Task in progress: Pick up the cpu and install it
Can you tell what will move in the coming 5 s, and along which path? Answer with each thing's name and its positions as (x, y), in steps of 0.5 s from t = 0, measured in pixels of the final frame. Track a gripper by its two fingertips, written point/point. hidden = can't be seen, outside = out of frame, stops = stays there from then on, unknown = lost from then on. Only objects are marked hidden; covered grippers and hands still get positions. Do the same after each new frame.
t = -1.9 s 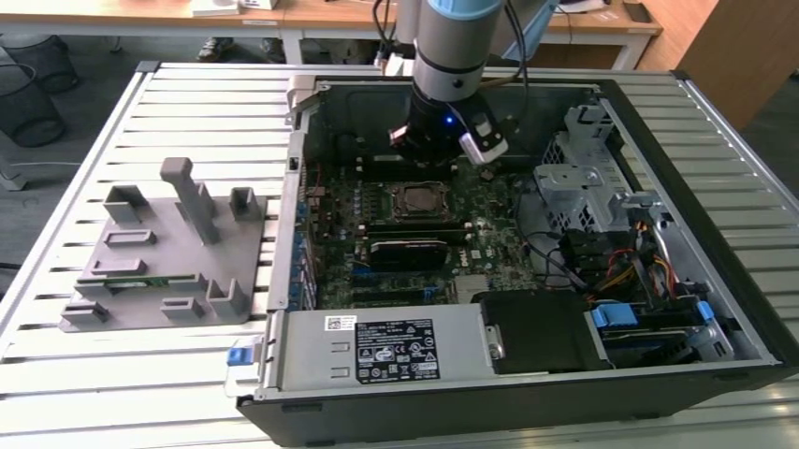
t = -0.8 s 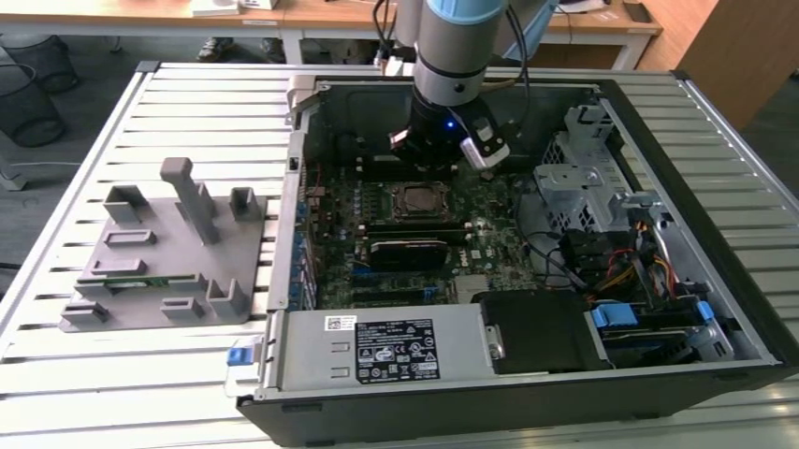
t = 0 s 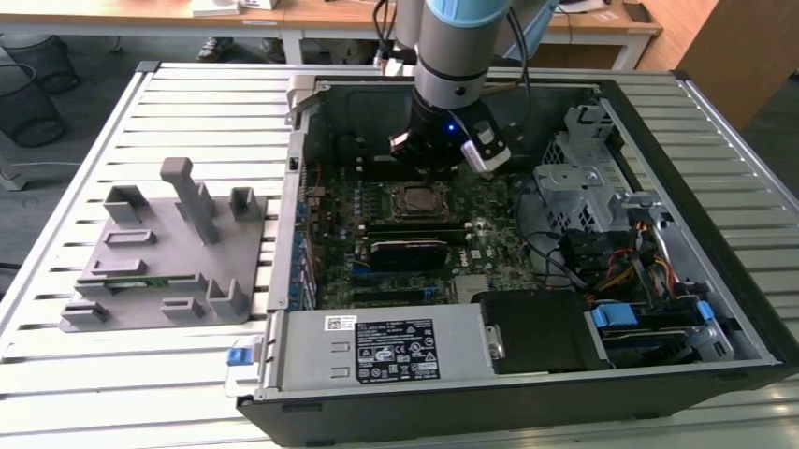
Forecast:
gripper: (428, 186)/(427, 186) (428, 185)/(428, 185) (429, 179)/(428, 179) (429, 179)/(429, 179) (430, 177)/(429, 177) (430, 177)/(429, 177) (430, 172)/(429, 172) (430, 167)/(429, 167) (430, 166)/(429, 166) (430, 171)/(430, 171) (431, 177)/(431, 177)

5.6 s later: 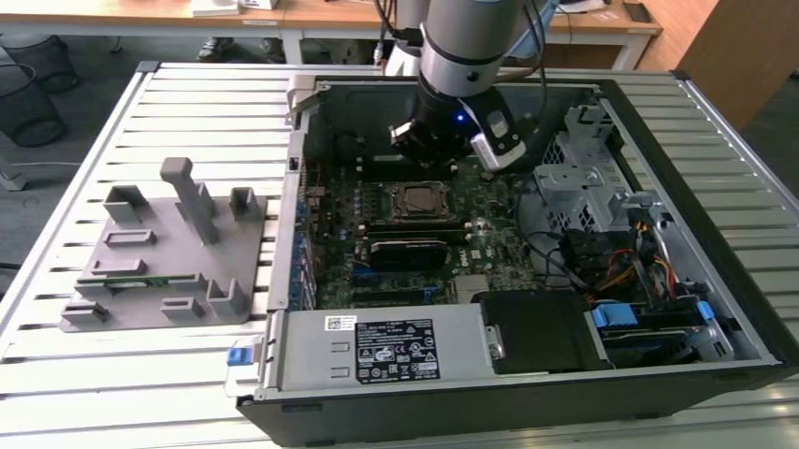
gripper: (431, 180)/(430, 180) (431, 183)/(431, 183) (432, 189)/(431, 189) (433, 193)/(432, 194) (432, 196)/(432, 196) (423, 196)/(422, 196) (423, 201)/(422, 201) (422, 205)/(421, 205) (415, 207)/(415, 207) (410, 209)/(410, 209) (409, 213)/(408, 213)

